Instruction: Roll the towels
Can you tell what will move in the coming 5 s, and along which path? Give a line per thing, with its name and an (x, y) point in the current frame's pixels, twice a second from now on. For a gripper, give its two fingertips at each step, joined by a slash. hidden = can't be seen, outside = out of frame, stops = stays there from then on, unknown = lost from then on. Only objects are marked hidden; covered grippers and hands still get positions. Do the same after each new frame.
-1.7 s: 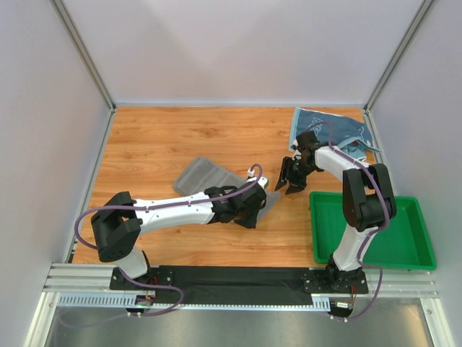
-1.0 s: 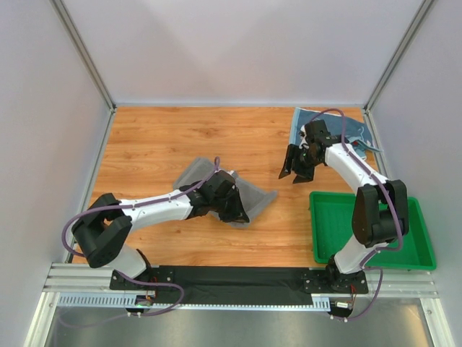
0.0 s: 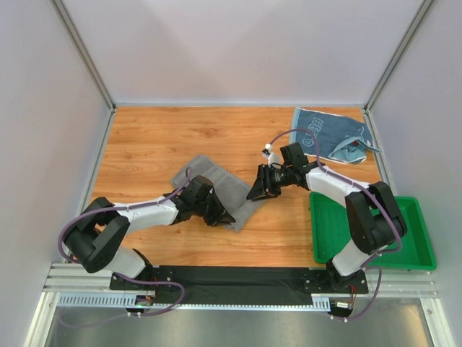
grey towel: (218, 192) (214, 190) (213, 190) (213, 189) (213, 189) (213, 189) (212, 188) (218, 194) (225, 202) stops
robot's left gripper: (233, 221)/(234, 221) (229, 219)/(229, 219) (227, 220)/(229, 218) (215, 212)/(226, 209) (236, 209)/(245, 213) (227, 213)/(238, 218) (226, 216)/(232, 219) (232, 219)/(234, 220) (241, 222)/(243, 222) (239, 224)/(241, 223) (237, 221)/(238, 220)
robot's right gripper: (247, 197)/(251, 199) (243, 197)/(246, 198) (240, 197)/(242, 199) (240, 197)/(242, 199) (239, 197)/(242, 198) (238, 196)/(241, 197) (237, 189)/(239, 190) (247, 176)/(254, 179) (256, 176)/(266, 180) (253, 199)/(263, 204) (247, 205)/(258, 209)

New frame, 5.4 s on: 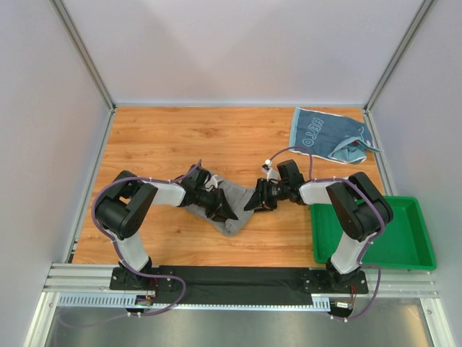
grey towel: (221, 203) (217, 202) (215, 201) (214, 201) (213, 200) (212, 199) (212, 199) (215, 203) (218, 206) (215, 207) (213, 208)
robot's left gripper: (236, 221)/(237, 220) (224, 215)/(232, 212) (222, 213)/(231, 215) (228, 223)/(238, 228) (222, 219)/(234, 225) (225, 221)/(226, 222) (225, 220)/(226, 221) (224, 228)/(226, 228) (223, 226)/(224, 226) stops
robot's right gripper: (244, 209)/(248, 210) (243, 207)/(246, 209) (240, 207)/(243, 208) (241, 208)/(244, 208) (240, 206)/(242, 207) (235, 203)/(245, 205) (237, 199)/(249, 202) (251, 185)/(264, 189) (258, 189)/(271, 193) (243, 197)/(254, 200) (234, 202)/(244, 205)

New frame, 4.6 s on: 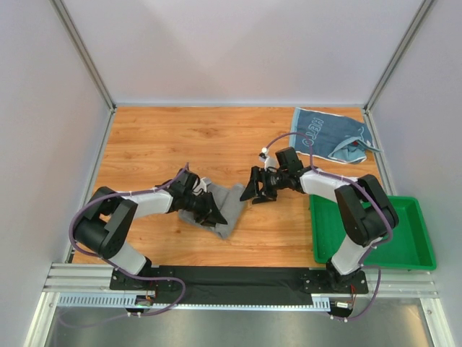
grey towel: (214, 207) (213, 208) (212, 208) (212, 208) (213, 207) (214, 207) (215, 207) (223, 204) (230, 205) stops
robot's left gripper: (224, 225)/(226, 224) (224, 226)/(226, 224) (223, 226)/(227, 223) (213, 217)/(223, 215) (219, 221)/(231, 224) (216, 222)/(229, 226) (219, 225)/(224, 226) (228, 219)/(233, 220) (231, 223)/(235, 223) (232, 221)/(236, 220) (230, 221)/(233, 219)
robot's right gripper: (240, 199)/(251, 202) (232, 202)/(242, 205) (232, 202)/(234, 202) (232, 202)/(234, 203) (232, 202)/(235, 203) (231, 202)/(234, 202) (231, 201)/(236, 203) (240, 197)/(246, 199) (258, 183)/(270, 189) (256, 184)/(267, 190) (241, 198)/(252, 201)

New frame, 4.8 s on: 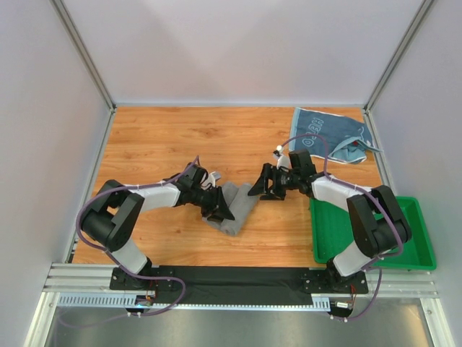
grey towel: (230, 206) (228, 205) (225, 205) (222, 204) (221, 205) (222, 205) (222, 205) (222, 203) (221, 202) (218, 201) (215, 197)
robot's left gripper: (230, 221)/(233, 219) (229, 221)/(232, 219) (227, 220)/(230, 218) (219, 214)/(225, 214) (208, 207)/(216, 209) (229, 211)/(236, 215) (223, 218)/(234, 223) (216, 214)/(230, 220) (212, 212)/(224, 218) (213, 212)/(218, 214) (211, 208)/(215, 208)
robot's right gripper: (248, 194)/(259, 198) (239, 202)/(250, 205) (239, 204)/(241, 204) (235, 202)/(238, 202) (235, 204)/(237, 204) (235, 203)/(237, 204) (234, 203)/(237, 204) (231, 200)/(234, 201) (229, 197)/(235, 199) (235, 193)/(248, 196) (245, 178)/(258, 183)

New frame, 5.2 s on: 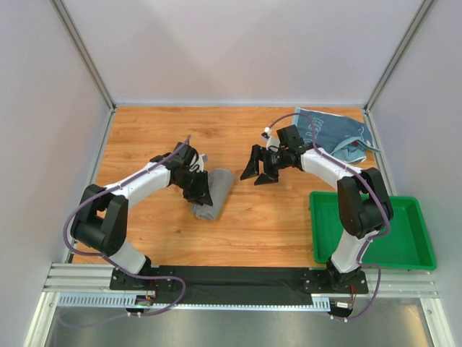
grey towel: (213, 194) (209, 192) (206, 191) (202, 191) (221, 191) (258, 192) (294, 193) (318, 187) (338, 168) (355, 154) (352, 161)
robot's left gripper: (208, 205)/(212, 204) (203, 203)/(206, 200) (200, 203)/(202, 200) (196, 204)/(199, 200) (190, 209)/(198, 198) (190, 199)/(203, 192) (229, 198)/(243, 197) (224, 205)/(237, 206) (238, 207)/(251, 209) (288, 210)/(305, 215) (304, 216)/(324, 223)
robot's right gripper: (241, 178)/(254, 183) (226, 184)/(238, 188) (211, 189)/(224, 194) (201, 191)/(210, 194) (200, 191)/(201, 192) (244, 164)/(246, 165) (301, 188)/(304, 190) (319, 196)/(324, 197) (335, 172)/(340, 174) (349, 156)/(353, 158) (349, 163)/(353, 165)

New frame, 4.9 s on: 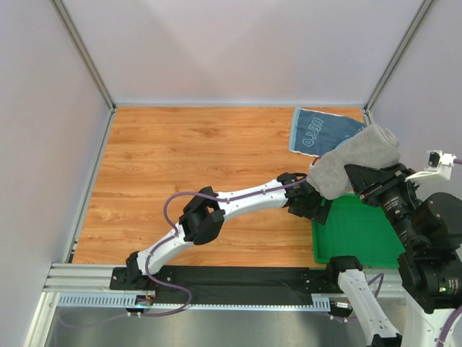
grey towel: (354, 161) (337, 162) (295, 166) (258, 194) (243, 206) (239, 212) (238, 210) (240, 211) (243, 211) (245, 211) (238, 214)
green plastic tray: (372, 231) (345, 231) (290, 224) (274, 221) (273, 221) (273, 221) (273, 221) (273, 221) (273, 221) (273, 221) (269, 221)
robot's left gripper: (304, 216)/(324, 223) (296, 216)/(300, 217) (227, 204)/(230, 205) (221, 202)/(228, 204) (211, 190)/(219, 190) (213, 192)/(221, 192) (232, 219)/(239, 221) (233, 227)/(240, 229) (229, 224)/(238, 227) (222, 210)/(232, 213) (202, 196)/(210, 196)
robot's right gripper: (349, 163)/(353, 165) (339, 167)/(343, 168) (287, 166)/(288, 167) (256, 198)/(256, 199) (240, 205)/(241, 206) (239, 212)/(241, 213) (236, 209)/(241, 211) (241, 206)/(252, 208) (251, 195)/(261, 196) (252, 194)/(258, 195) (239, 210)/(243, 210)

